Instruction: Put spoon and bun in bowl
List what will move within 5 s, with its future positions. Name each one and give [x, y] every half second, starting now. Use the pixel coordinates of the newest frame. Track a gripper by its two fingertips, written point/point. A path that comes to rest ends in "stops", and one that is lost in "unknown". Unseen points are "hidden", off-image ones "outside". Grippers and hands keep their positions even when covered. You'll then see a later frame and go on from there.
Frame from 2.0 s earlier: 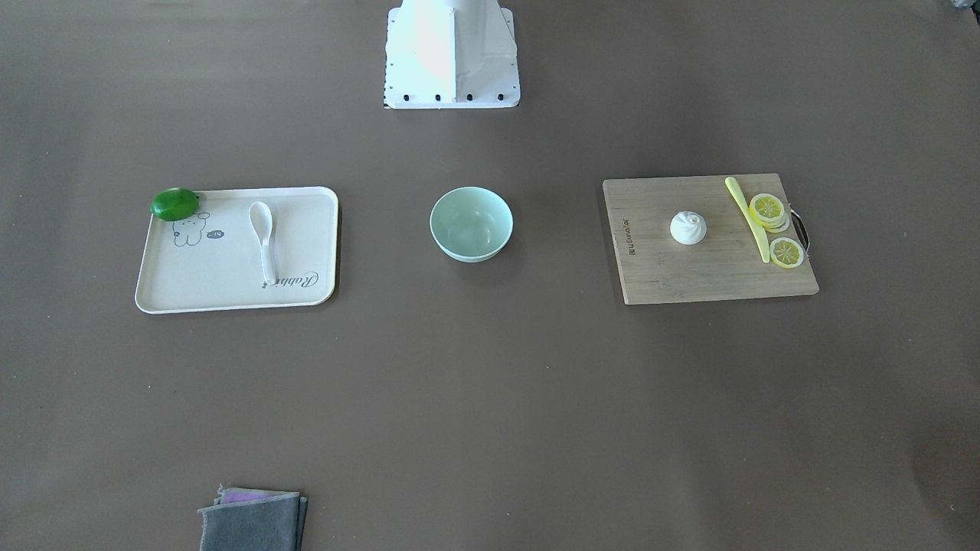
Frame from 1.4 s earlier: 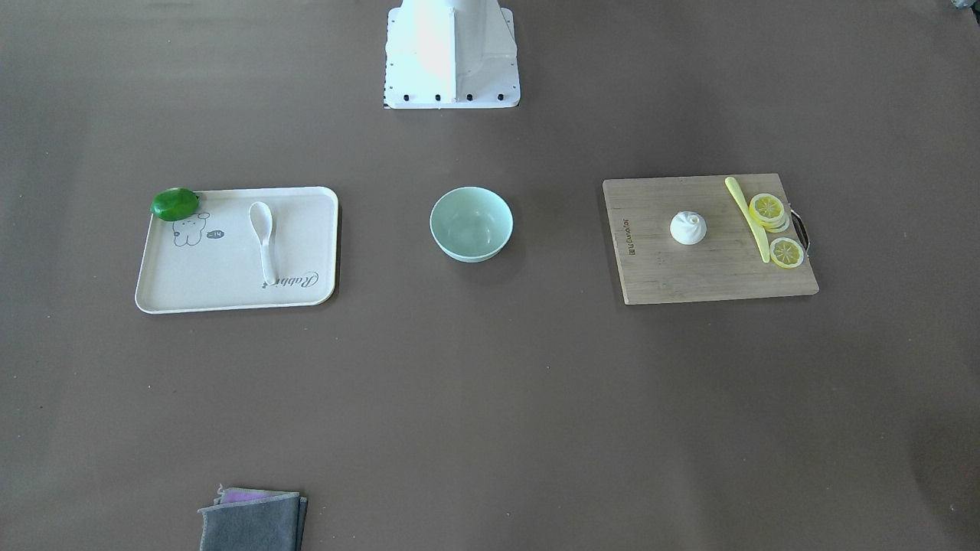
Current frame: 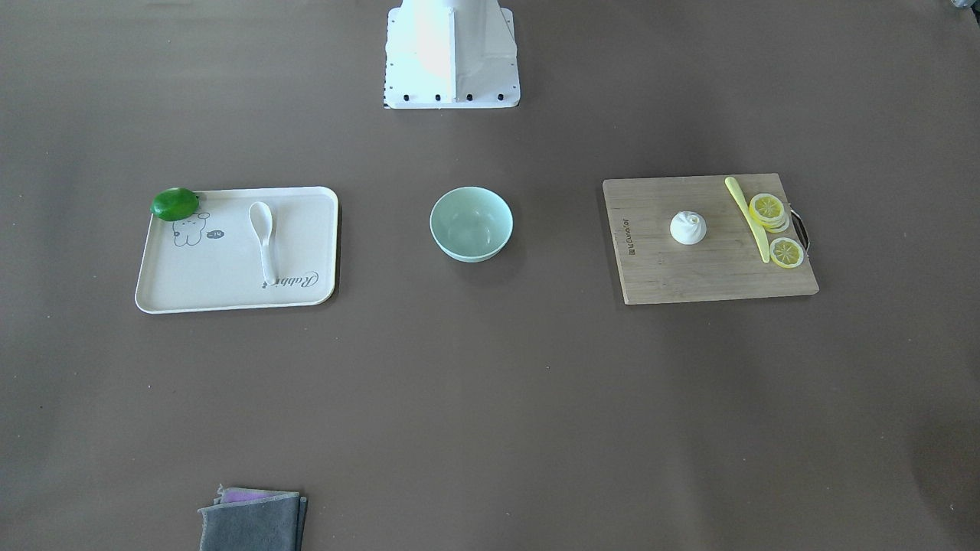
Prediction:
white ceramic spoon: [263, 239] [263, 239] [263, 239] [263, 239] [263, 239] [285, 237] [321, 235] [356, 233] [392, 234] [428, 236] [458, 237]
robot's left gripper: outside outside/[951, 181] [978, 221]/[922, 186] [978, 221]/[920, 186] [978, 221]/[921, 186] [978, 221]/[921, 186] [978, 221]/[921, 186] [978, 221]/[920, 187] [977, 222]/[920, 187] [969, 223]/[913, 188] [929, 227]/[875, 195]
robot's right gripper: outside [94, 226]/[24, 248] [223, 232]/[162, 251] [291, 242]/[244, 256] [287, 251]/[252, 261] [277, 256]/[264, 259] [301, 255]/[292, 256] [386, 245]/[377, 243] [446, 246]/[438, 242] [458, 236]/[444, 231] [455, 239]/[402, 224]

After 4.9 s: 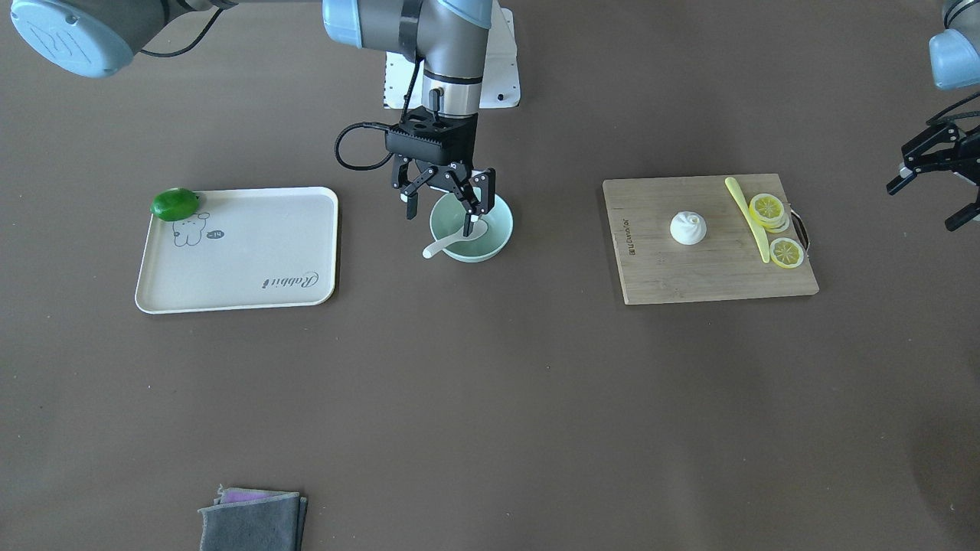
white steamed bun: [688, 228] [688, 228] [688, 228] [688, 228] [662, 227] [627, 225] [495, 198] [467, 206] [468, 212] [469, 217] [470, 220]
robot's left gripper: [944, 224]/[890, 192] [819, 240]/[767, 215] [732, 244]/[682, 226] [705, 244]/[673, 233] [677, 234]/[672, 233] [592, 233]/[588, 231] [493, 205]/[489, 204] [476, 201]/[461, 196] [502, 204]/[450, 187] [594, 229]/[543, 208] [768, 247]/[714, 223]
robot's right gripper: [462, 237]/[412, 222] [368, 248]/[305, 246] [222, 254]/[149, 269] [183, 252]/[108, 272] [175, 253]/[100, 273] [106, 248]/[29, 272] [31, 236]/outside [20, 233]/outside [12, 231]/outside outside outside

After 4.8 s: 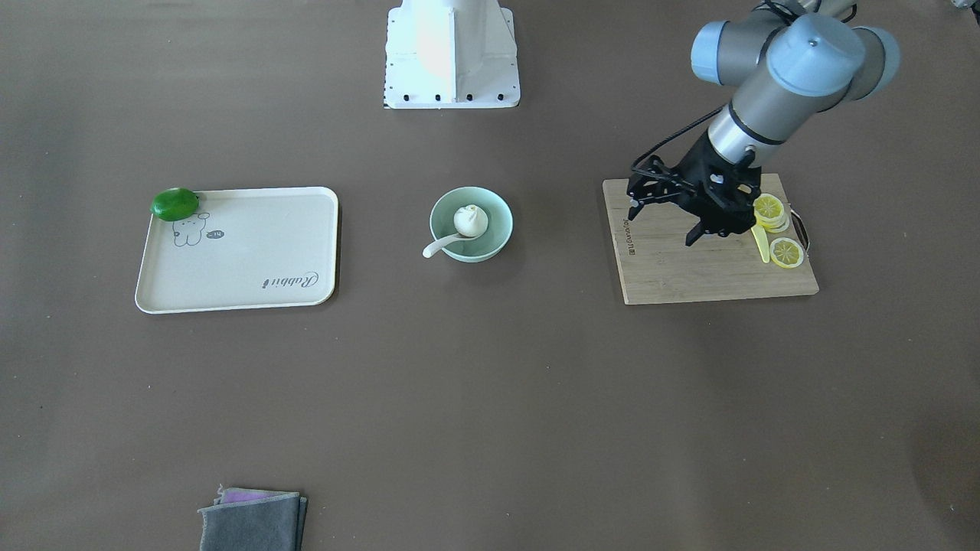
robot's left gripper: [683, 240]/[632, 217] [901, 245]/[839, 220] outside outside outside stops

